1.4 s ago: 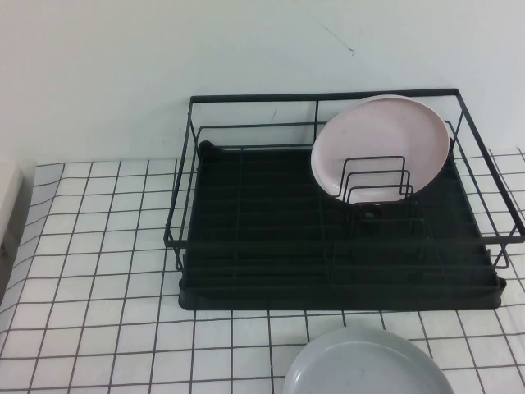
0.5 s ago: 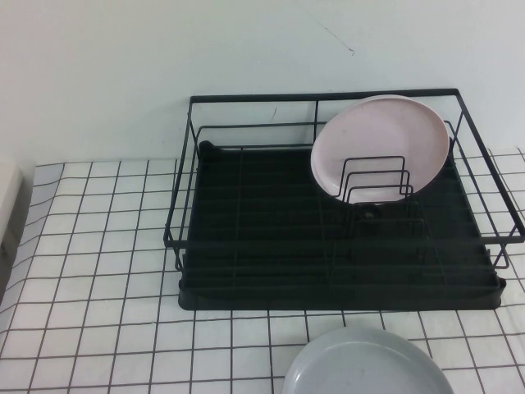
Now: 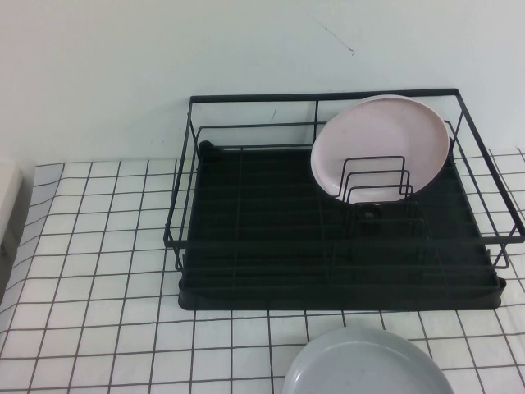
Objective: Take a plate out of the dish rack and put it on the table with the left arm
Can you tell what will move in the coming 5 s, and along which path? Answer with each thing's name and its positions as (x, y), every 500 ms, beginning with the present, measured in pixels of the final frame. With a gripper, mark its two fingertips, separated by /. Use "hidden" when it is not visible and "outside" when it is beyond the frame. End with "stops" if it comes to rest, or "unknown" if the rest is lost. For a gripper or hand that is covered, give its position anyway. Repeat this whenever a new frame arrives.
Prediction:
robot's left gripper: outside outside (87, 304)/(87, 304) (162, 150)/(162, 150) (205, 88)/(205, 88) (270, 112)/(270, 112) (312, 122)/(312, 122) (301, 99)/(318, 98) (324, 97)/(342, 102) (321, 119)/(339, 124) (320, 127)/(335, 134)

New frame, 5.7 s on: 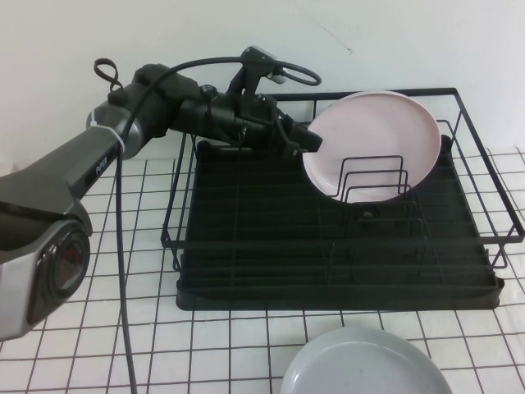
pink plate: (372, 147) (374, 93) (364, 112) (382, 189) (372, 325) (383, 372) (370, 391) stops
robot's left gripper: (323, 128)/(329, 131) (320, 76)/(323, 78) (312, 27)/(313, 27) (318, 97)/(318, 97) (325, 234)/(325, 234) (336, 294)/(336, 294) (332, 317)/(332, 317) (318, 321)/(342, 333) (356, 264)/(358, 264) (296, 237)/(297, 237) (202, 325)/(202, 325)

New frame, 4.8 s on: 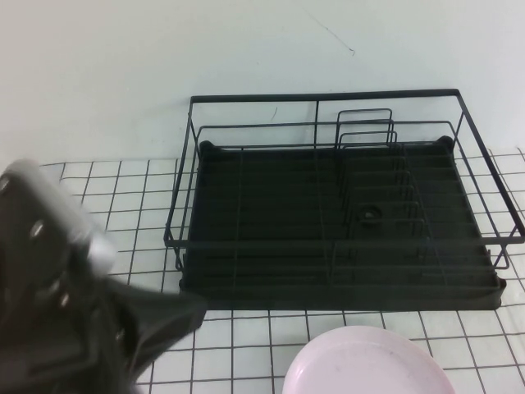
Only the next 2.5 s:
robot's left gripper: (224, 294)/(224, 294) (176, 320)/(176, 320) (6, 326)/(7, 326) outside (13, 390)/(13, 390) (13, 390)/(13, 390)

